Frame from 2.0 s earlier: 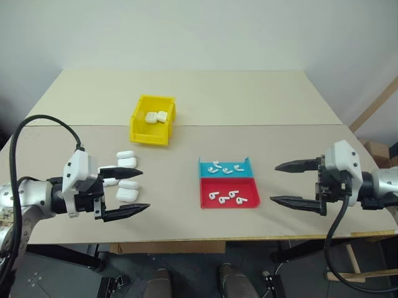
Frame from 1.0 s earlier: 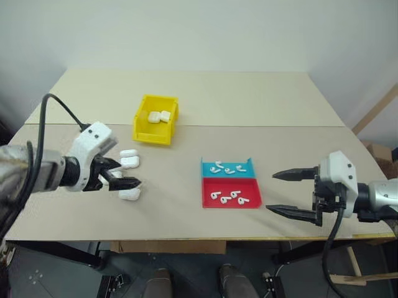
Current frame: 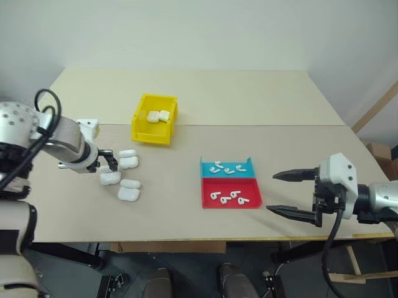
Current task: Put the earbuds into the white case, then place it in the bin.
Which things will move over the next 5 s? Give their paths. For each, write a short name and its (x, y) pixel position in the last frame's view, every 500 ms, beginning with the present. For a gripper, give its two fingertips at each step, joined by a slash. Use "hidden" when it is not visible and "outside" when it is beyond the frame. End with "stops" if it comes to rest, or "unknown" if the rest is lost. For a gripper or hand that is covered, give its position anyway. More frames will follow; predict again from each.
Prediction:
white earbud case: (110, 174) (112, 174) (114, 173) (115, 173) (114, 171) (116, 159) (142, 138) (162, 158) (173, 179) (182, 178) (187, 174)
left gripper: (95, 165)/(116, 170) (98, 170)/(120, 173) (101, 175)/(125, 177) (103, 176)/(125, 177) (104, 174)/(124, 175) (108, 159)/(124, 166) (135, 138)/(155, 150) (159, 151)/(172, 179) (173, 170)/(181, 199) (181, 168)/(191, 198) (186, 166)/(197, 195)
right gripper: (272, 177)/(266, 207) (274, 175)/(267, 205) (275, 174)/(268, 203) (276, 174)/(269, 204) (277, 176)/(269, 205) (275, 176)/(268, 206) (271, 171)/(266, 201) (259, 165)/(256, 195) (245, 188)/(241, 204) (240, 192)/(240, 209) (239, 192)/(241, 206)

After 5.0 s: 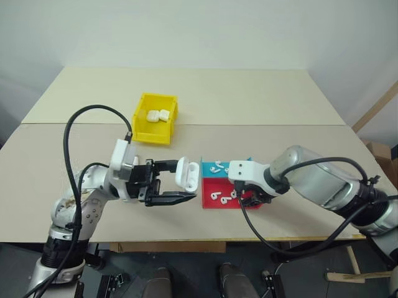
white earbud case: (187, 174) (189, 176) (190, 177) (183, 169) (185, 162) (189, 158) (190, 158) (190, 158) (189, 158) (190, 158) (189, 153)
white earbud: (243, 201) (242, 201) hidden (240, 164) (222, 145) (193, 140) (198, 132) (194, 143) (192, 146) (196, 153) (195, 147)
left gripper: (186, 166)/(197, 195) (188, 167)/(199, 196) (188, 167)/(200, 197) (181, 162)/(194, 189) (184, 155)/(195, 182) (188, 153)/(200, 179) (188, 153)/(200, 179) (188, 153)/(200, 178) (188, 153)/(200, 178) (188, 153)/(200, 178) (188, 148)/(200, 173)
right gripper: (239, 192)/(241, 206) (239, 195)/(241, 208) (240, 199)/(241, 205) (240, 169)/(238, 175) (220, 142)/(217, 149) (192, 137)/(188, 145) (197, 129)/(192, 137) (193, 140)/(188, 148) (192, 142)/(186, 151) (197, 135)/(185, 164) (237, 130)/(234, 144)

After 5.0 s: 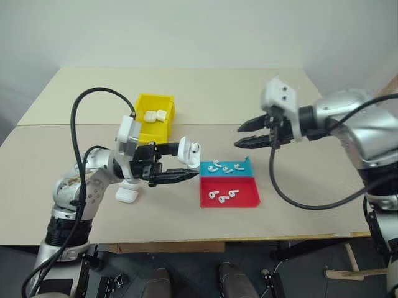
white earbud case: (189, 153) (189, 155) (187, 156) (187, 155) (182, 148) (187, 136) (188, 136) (187, 135) (191, 139) (195, 143) (180, 125)
white earbud: (195, 147) (194, 149) (192, 150) (192, 149) (188, 142) (193, 130) (193, 130) (193, 130) (196, 133) (200, 137) hidden
white earbud: (238, 168) (238, 168) (238, 168) hidden hidden (202, 117) (190, 136) (192, 141) (196, 144) (200, 148) hidden
left gripper: (188, 148)/(200, 173) (188, 150)/(200, 174) (186, 151)/(198, 176) (186, 150)/(198, 174) (181, 144)/(195, 166) (186, 133)/(198, 155) (186, 133)/(198, 155) (186, 133)/(198, 155) (189, 137)/(201, 157) (193, 140)/(205, 160) (175, 123)/(190, 138)
right gripper: (237, 130)/(234, 144) (237, 159)/(236, 167) (236, 164)/(235, 173) (237, 165)/(236, 169) (234, 121)/(232, 124) (203, 115)/(197, 122) (191, 133)/(185, 141) (193, 135)/(187, 151) (188, 134)/(184, 145) (178, 131)/(177, 135) (192, 127)/(191, 131)

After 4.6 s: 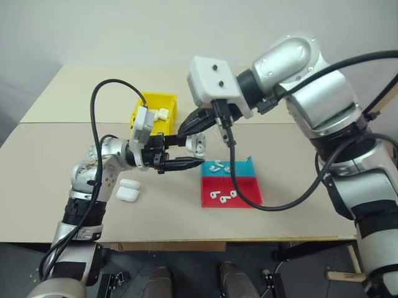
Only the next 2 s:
white earbud case: (196, 144) (176, 120) (155, 96) (155, 106) (161, 124)
left gripper: (194, 141)/(205, 161) (171, 119)/(186, 132) (148, 97)/(167, 103) (141, 91)/(162, 98) (136, 95)/(159, 110)
right gripper: (178, 132)/(177, 136) (196, 126)/(194, 129) (213, 120)/(212, 123) (220, 119)/(219, 122) (233, 135)/(232, 138)

